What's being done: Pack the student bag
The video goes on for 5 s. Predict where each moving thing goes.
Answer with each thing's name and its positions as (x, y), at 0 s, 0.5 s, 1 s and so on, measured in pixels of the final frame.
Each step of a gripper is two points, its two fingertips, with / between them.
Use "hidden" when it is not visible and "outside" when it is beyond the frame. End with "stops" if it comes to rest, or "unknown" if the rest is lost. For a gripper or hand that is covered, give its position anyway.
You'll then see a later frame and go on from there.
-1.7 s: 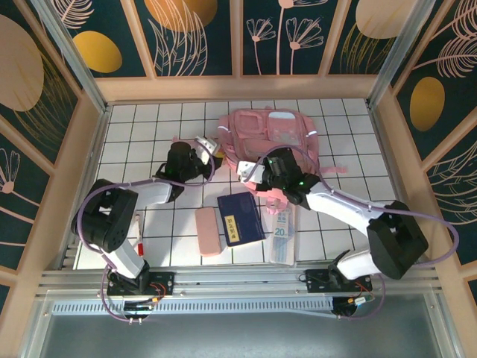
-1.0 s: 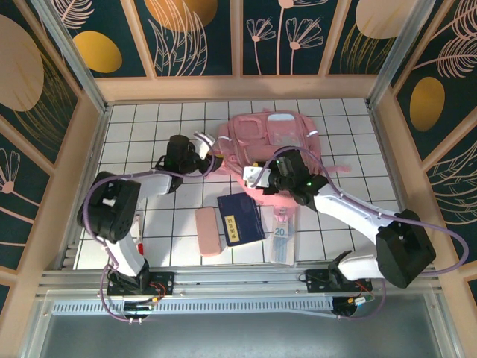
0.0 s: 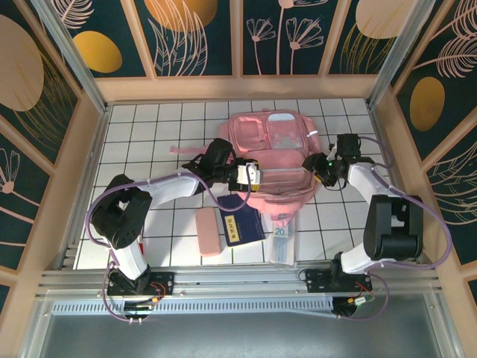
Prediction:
pink backpack: (271, 160) (269, 158) (268, 157) (266, 156) (265, 154) (264, 151) (262, 149) (256, 144) (253, 141) stops
robot's left gripper: (259, 170)/(259, 185) (261, 165)/(261, 180) (265, 150)/(266, 168) (272, 166)/(272, 186) (273, 167)/(274, 173) (263, 146)/(263, 146) (256, 123)/(256, 123) (245, 114)/(245, 114) (240, 119)/(245, 122) (228, 161)/(241, 165) (226, 212)/(238, 207)
robot's right gripper: (304, 167)/(313, 176) (298, 167)/(298, 167) (296, 143)/(296, 143) (294, 140)/(294, 140) (294, 138)/(294, 139) (288, 136)/(292, 142) (299, 158)/(310, 165) (265, 206)/(283, 211) (249, 224)/(263, 225) stops

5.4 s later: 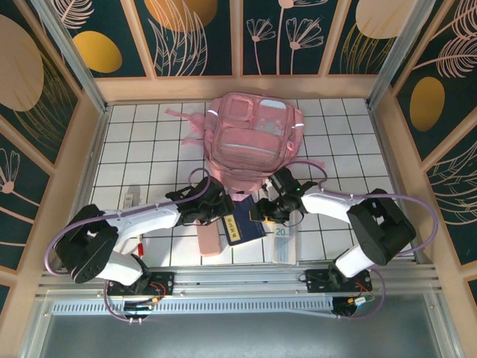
navy notebook with yellow label: (241, 219) (241, 219) (241, 219) (240, 218) (239, 217) (234, 218) (232, 218) (237, 214) (274, 191) (321, 161) (324, 158)
pink pencil case: (208, 231) (211, 230) (206, 234) (205, 235) (204, 235) (198, 234) stops
robot's left gripper: (218, 215)/(230, 208) (226, 212)/(234, 207) (213, 213)/(224, 207) (216, 210)/(225, 205) (217, 212)/(221, 210) (215, 207)/(216, 207) (217, 205)/(219, 205) (216, 203)/(227, 197) (223, 143)/(240, 155) (245, 142)/(248, 159) (247, 147)/(247, 165)
robot's right gripper: (252, 219)/(263, 220) (252, 219)/(262, 220) (251, 218)/(260, 220) (249, 218)/(259, 220) (248, 216)/(257, 220) (244, 217)/(251, 223) (237, 214)/(245, 218) (241, 212)/(242, 213) (281, 191)/(282, 192) (326, 160)/(328, 162) (328, 159)/(329, 160)

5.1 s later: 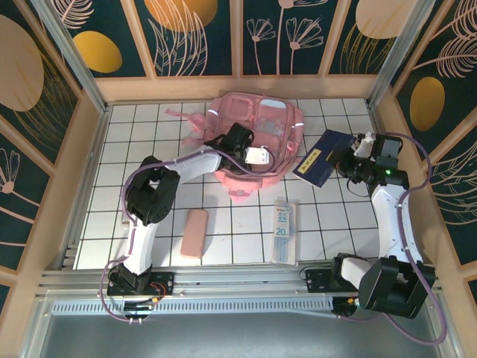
pink backpack: (253, 139) (252, 142) (252, 145) (252, 147) (253, 146) (249, 148) stops
navy notebook with yellow label: (324, 158) (300, 162) (275, 166) (257, 161) (248, 143) (240, 141) (243, 135) (246, 131) (246, 133) hidden hidden
robot's left gripper: (248, 148)/(248, 163) (252, 136)/(252, 137) (244, 106)/(244, 107) (247, 106)/(247, 107) (248, 109)/(248, 109) (249, 107)/(249, 107) (249, 106)/(249, 106) (249, 106)/(249, 106) (250, 107)/(250, 108) (252, 111)/(253, 112) (257, 125)/(257, 125)
robot's right gripper: (328, 158)/(329, 160) (313, 167)/(314, 168) (284, 172)/(284, 173) (258, 151)/(259, 152) (251, 135)/(252, 137) (244, 145)/(245, 146) (250, 141)/(251, 142) (255, 132)/(255, 133) (257, 135)/(257, 145) (271, 152)/(273, 165) (286, 155)/(290, 166)

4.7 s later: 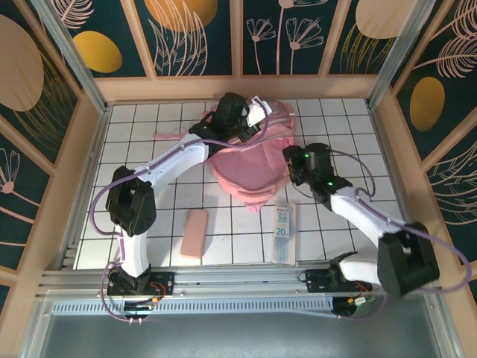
pink backpack: (251, 149) (253, 151) (256, 151) (253, 150) (243, 149) (236, 147) (234, 146) (232, 146) stops
robot's left gripper: (255, 116)/(255, 116) (257, 128)/(257, 128) (260, 127)/(260, 127) (259, 120)/(259, 120) (246, 121)/(247, 121) (241, 129)/(241, 129) (240, 132)/(255, 133) (187, 177)/(194, 174) (193, 180)/(200, 177) (196, 176)/(202, 174) (192, 170)/(197, 169)
robot's right gripper: (284, 153)/(288, 165) (277, 156)/(280, 168) (275, 148)/(275, 148) (281, 129)/(281, 130) (285, 141)/(284, 142) (279, 134)/(284, 138) (269, 151)/(278, 151) (221, 161)/(232, 154) (225, 165)/(228, 162) (222, 151)/(223, 151) (223, 150)/(223, 150)

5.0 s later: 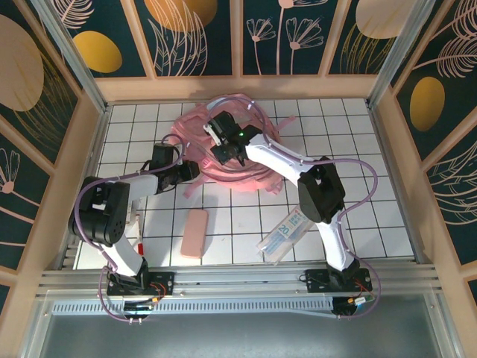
robot's left gripper: (192, 170)/(197, 169) (197, 171)/(197, 171) (195, 171)/(195, 171) (214, 181)/(215, 181) (249, 191)/(250, 192) (222, 168)/(231, 168) (212, 170)/(224, 174) (217, 172)/(223, 187) (222, 169)/(226, 186) (225, 170)/(229, 187) (229, 173)/(230, 181)
robot's right gripper: (223, 150)/(223, 150) (222, 151)/(223, 150) (225, 151)/(226, 150) (222, 145)/(222, 145) (215, 148)/(215, 147) (244, 149)/(254, 148) (253, 188)/(263, 188) (244, 183)/(252, 183) (244, 182)/(252, 182) (242, 181)/(242, 181) (239, 186)/(239, 186)

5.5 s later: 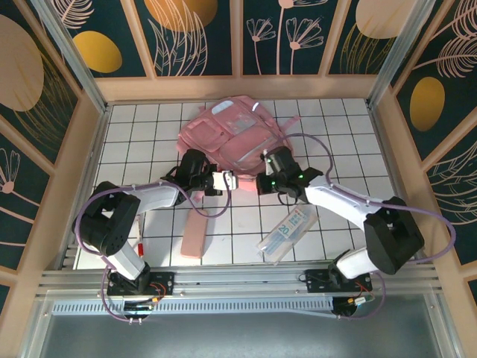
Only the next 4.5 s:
robot's left gripper: (231, 178)/(231, 178) (218, 179)/(218, 179) (225, 182)/(225, 182) (227, 181)/(227, 181) (227, 186)/(226, 203) (225, 189)/(225, 189) (231, 187)/(231, 187) stops
robot's right gripper: (260, 183)/(260, 183) (268, 188)/(273, 188) (238, 190)/(252, 191) (240, 186)/(250, 188) (245, 202)/(255, 202) (245, 199)/(257, 199) (244, 196)/(258, 196) (254, 187)/(261, 188) (249, 193)/(258, 192) (250, 194)/(262, 189)

